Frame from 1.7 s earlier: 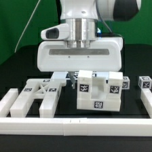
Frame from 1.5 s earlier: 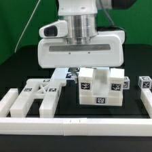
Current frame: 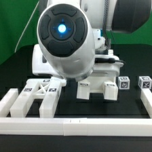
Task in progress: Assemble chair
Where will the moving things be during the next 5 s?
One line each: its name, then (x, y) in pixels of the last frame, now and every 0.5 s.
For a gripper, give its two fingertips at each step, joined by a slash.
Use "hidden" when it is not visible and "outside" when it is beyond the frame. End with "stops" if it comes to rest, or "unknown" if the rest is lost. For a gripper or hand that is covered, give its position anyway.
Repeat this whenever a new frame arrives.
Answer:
white chair seat with legs: (98, 78) (96, 80) (94, 83) (93, 85) stops
gripper: (78, 74)/(79, 74) (77, 78)/(79, 78) (76, 78)/(77, 78) (75, 81)/(76, 81) (71, 82)/(80, 82) (64, 83)/(87, 83) (63, 83)/(87, 83) (58, 84)/(83, 85) (42, 76)/(68, 75) (28, 72)/(55, 72) (34, 83)/(59, 83)

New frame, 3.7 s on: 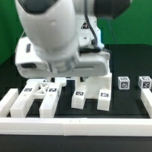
white chair backrest: (39, 96) (39, 96) (39, 96) (39, 96) (39, 96) (39, 96) (38, 96) (37, 96) (35, 85) (38, 63) (52, 49)
gripper: (55, 82)/(80, 82) (31, 71)/(58, 70) (30, 77)/(57, 77) (33, 86)/(58, 86) (35, 93)/(59, 93) (38, 96)/(62, 96) (37, 100)/(58, 100) (42, 100)/(53, 100) (42, 97)/(53, 97) (41, 70)/(52, 71) (64, 44)/(76, 44)

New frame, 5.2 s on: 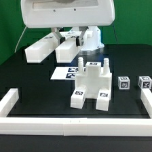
white chair seat with legs: (92, 85) (92, 85) (92, 85) (92, 85) (92, 85) (92, 85) (92, 85) (92, 85) (90, 85) (88, 84) (88, 83)
white chair backrest: (59, 45) (75, 46) (89, 46) (93, 49) (95, 51) (94, 53) (94, 51) (93, 52) (91, 59) (90, 63) (89, 66)
gripper: (65, 45)/(77, 45) (78, 43)/(89, 43) (95, 46)/(106, 46) (102, 49)/(113, 49) (102, 53)/(113, 53) (102, 53)/(114, 54) (102, 51)/(113, 51) (101, 52)/(113, 52) (99, 59)/(110, 60) (98, 64)/(109, 65) (88, 63)/(110, 64)

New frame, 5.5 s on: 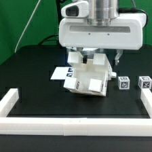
white chair seat with legs: (87, 79) (87, 79) (87, 79) (87, 79) (87, 79) (87, 79) (87, 79) (87, 80) (86, 82) (86, 85) (86, 86)
white chair backrest: (91, 66) (91, 66) (91, 66) (91, 66) (91, 66) (91, 66) (91, 66) (90, 66) (89, 66) (88, 67) (88, 67)
gripper: (87, 63)/(111, 65) (88, 46)/(114, 47) (78, 46)/(103, 46) (78, 46)/(103, 46) (78, 46)/(103, 46) (79, 46)/(104, 46) (75, 45)/(99, 45) (73, 54)/(97, 54) (71, 60)/(96, 62) (69, 68)/(95, 70) (73, 60)/(99, 62)

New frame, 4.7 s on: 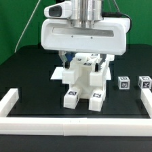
gripper: (69, 68)/(95, 70) (81, 52)/(106, 53) (101, 45)/(126, 46) (116, 50)/(141, 52) (128, 52)/(151, 55) (136, 61)/outside (132, 65)/outside (137, 75)/outside (138, 79)/outside (143, 80)/outside (144, 80)/outside

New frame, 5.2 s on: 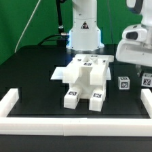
white tagged cube nut: (147, 80) (143, 50) (139, 43) (124, 38) (115, 42) (105, 51) (102, 53) (100, 56) (100, 57) stops
gripper: (144, 75)/outside (135, 43)/(146, 44) (135, 41)/(146, 41) (115, 34)/(127, 34) (110, 38)/(121, 38) (99, 48)/(110, 47) (95, 51)/(106, 51) (94, 54)/(105, 54) (94, 55)/(105, 55) (89, 55)/(111, 55) (87, 55)/(112, 55)

